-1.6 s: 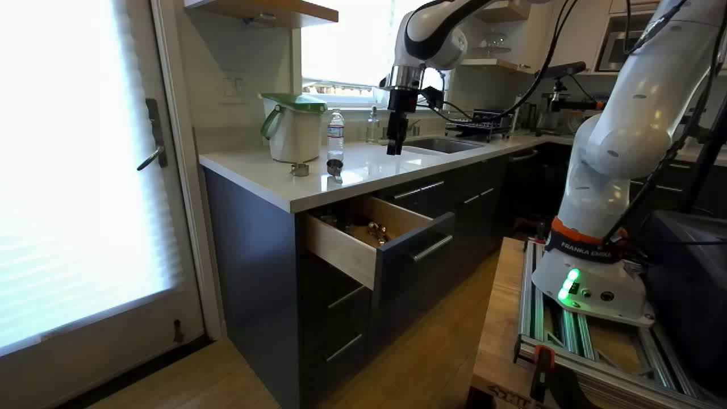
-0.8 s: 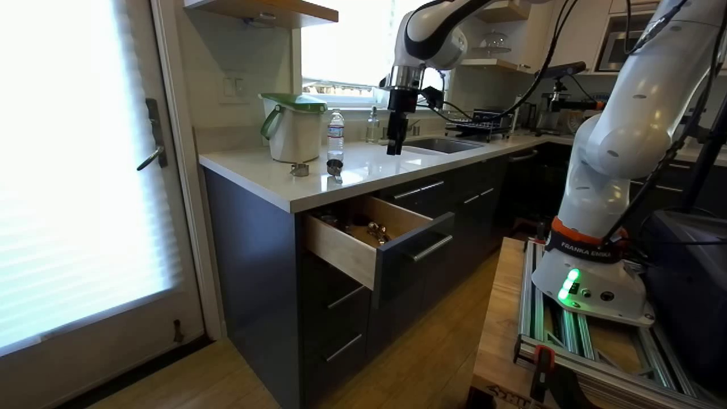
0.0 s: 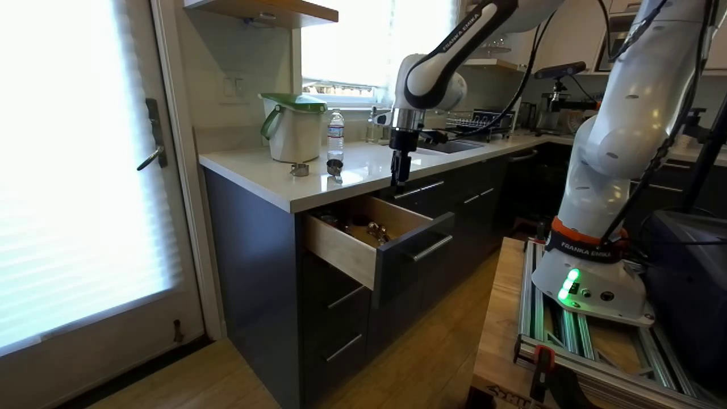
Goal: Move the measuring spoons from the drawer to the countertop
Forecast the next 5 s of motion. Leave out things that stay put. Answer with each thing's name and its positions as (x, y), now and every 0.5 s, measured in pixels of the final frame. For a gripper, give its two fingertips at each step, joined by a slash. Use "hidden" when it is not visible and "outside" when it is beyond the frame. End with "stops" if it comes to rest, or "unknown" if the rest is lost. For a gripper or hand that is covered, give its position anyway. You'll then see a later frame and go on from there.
metal measuring spoons: (378, 233) (378, 233) (378, 233) (378, 233) (378, 233) (376, 232) (371, 226) (373, 219) (376, 206) (374, 179) (373, 164)
gripper: (394, 187)/(399, 194) (390, 197)/(398, 206) (388, 202)/(396, 212) (385, 218)/(393, 228) (383, 232)/(386, 236) (381, 235)/(382, 236) (378, 224)/(378, 224) (382, 208)/(382, 208) (383, 186)/(383, 186) (380, 156)/(380, 157) (378, 134)/(378, 135)

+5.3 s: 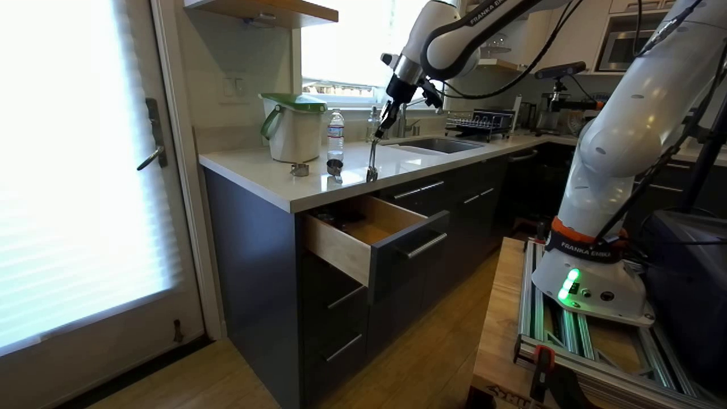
metal measuring spoons: (373, 162) (368, 149) (360, 142) (346, 146) (337, 151) (341, 154) (346, 158) (349, 160) stops
gripper: (377, 136)/(377, 137) (373, 121)/(373, 121) (365, 115)/(365, 115) (352, 123)/(352, 124) (342, 128)/(341, 128) (351, 129)/(350, 130) (359, 137)/(359, 138) (366, 147)/(366, 147) (371, 154)/(370, 155) (374, 152)/(369, 159) (388, 155)/(383, 162)

